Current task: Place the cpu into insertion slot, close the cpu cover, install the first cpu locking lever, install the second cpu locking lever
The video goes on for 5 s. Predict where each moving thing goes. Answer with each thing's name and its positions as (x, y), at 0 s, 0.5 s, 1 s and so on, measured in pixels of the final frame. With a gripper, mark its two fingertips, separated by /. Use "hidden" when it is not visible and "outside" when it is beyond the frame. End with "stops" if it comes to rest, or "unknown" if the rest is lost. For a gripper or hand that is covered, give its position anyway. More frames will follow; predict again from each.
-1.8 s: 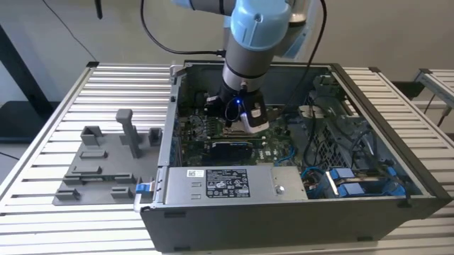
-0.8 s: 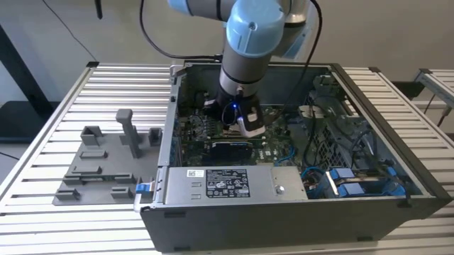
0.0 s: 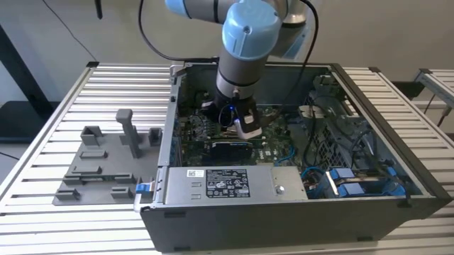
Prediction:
gripper: (224, 130)/(224, 130) (224, 130)/(223, 130) (223, 131)/(223, 131) (222, 132)/(222, 131) (222, 134)/(222, 134) (222, 136)/(222, 136) (222, 136)/(222, 136) (222, 137)/(222, 137) (223, 132)/(222, 132) (223, 125)/(223, 125) (223, 119)/(223, 119)

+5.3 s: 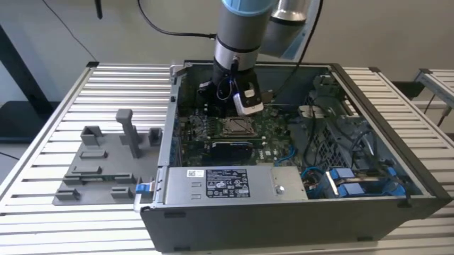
gripper: (223, 116)/(223, 116) (228, 111)/(227, 111) (235, 112)/(235, 112) (239, 114)/(239, 114) (239, 117)/(239, 117) (235, 119)/(234, 119) (234, 120)/(234, 120) (234, 120)/(234, 120) (232, 121)/(231, 121) (230, 123)/(230, 123) (228, 125)/(228, 125)

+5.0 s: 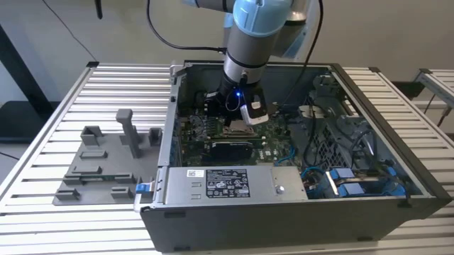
gripper: (228, 125)/(228, 125) (227, 125)/(227, 125) (225, 126)/(225, 126) (224, 127)/(224, 127) (223, 129)/(223, 129) (222, 132)/(222, 132) stops

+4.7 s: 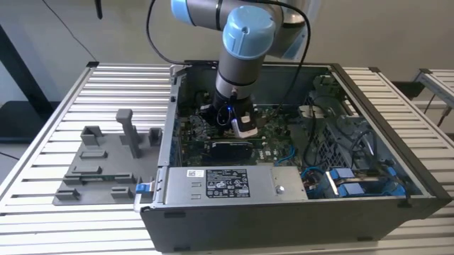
gripper: (221, 135)/(221, 135) (221, 135)/(221, 135) (221, 135)/(221, 135) (221, 136)/(221, 136) (221, 136)/(221, 136) (221, 137)/(221, 137) (222, 138)/(221, 138) (221, 137)/(221, 137) (222, 130)/(221, 130) (222, 123)/(222, 123) (224, 117)/(224, 117)

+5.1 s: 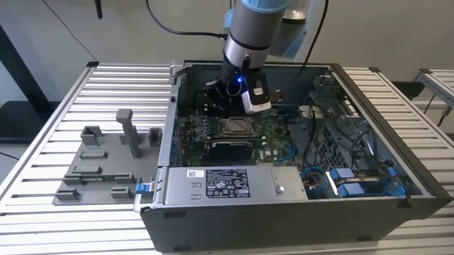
gripper: (226, 117)/(226, 117) (233, 115)/(233, 115) (233, 116)/(233, 116) (233, 118)/(232, 118) (232, 120)/(231, 120) (230, 122)/(229, 122) (227, 124)/(227, 124) (225, 126)/(225, 126) stops

